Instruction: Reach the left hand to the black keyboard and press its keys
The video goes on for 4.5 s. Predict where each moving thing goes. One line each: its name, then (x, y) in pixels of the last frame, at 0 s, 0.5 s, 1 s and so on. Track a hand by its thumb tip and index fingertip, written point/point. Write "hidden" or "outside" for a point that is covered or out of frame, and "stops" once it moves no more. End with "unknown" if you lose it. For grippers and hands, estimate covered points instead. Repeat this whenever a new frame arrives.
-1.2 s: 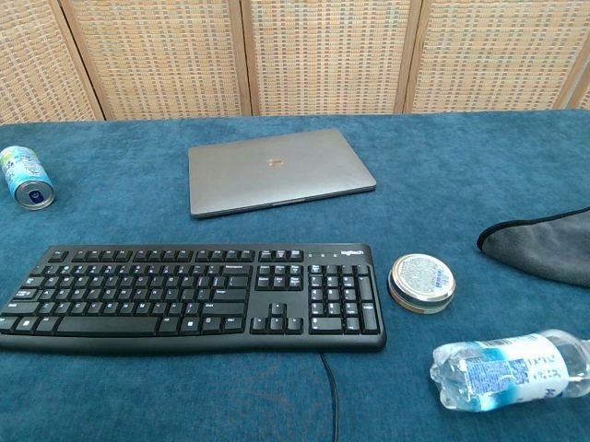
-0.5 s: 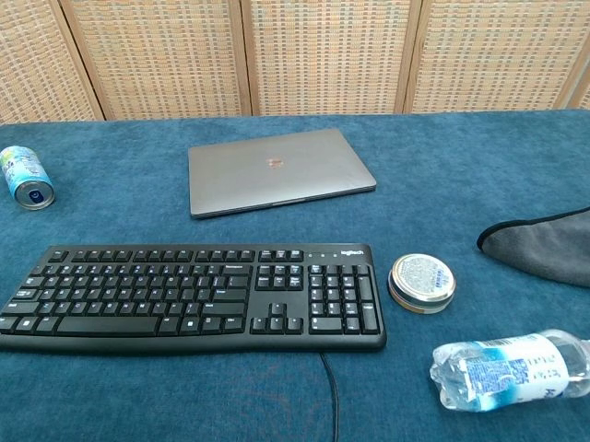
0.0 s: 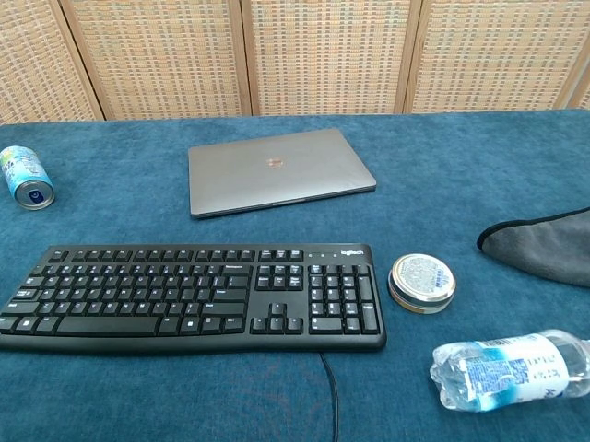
left hand: outside outside outside (0, 256)/(15, 228) (0, 279)/(29, 261) (0, 290)/(46, 274) (0, 292)/(49, 278) (0, 294)/(50, 280) (0, 296)/(54, 280) (0, 260)/(57, 235)

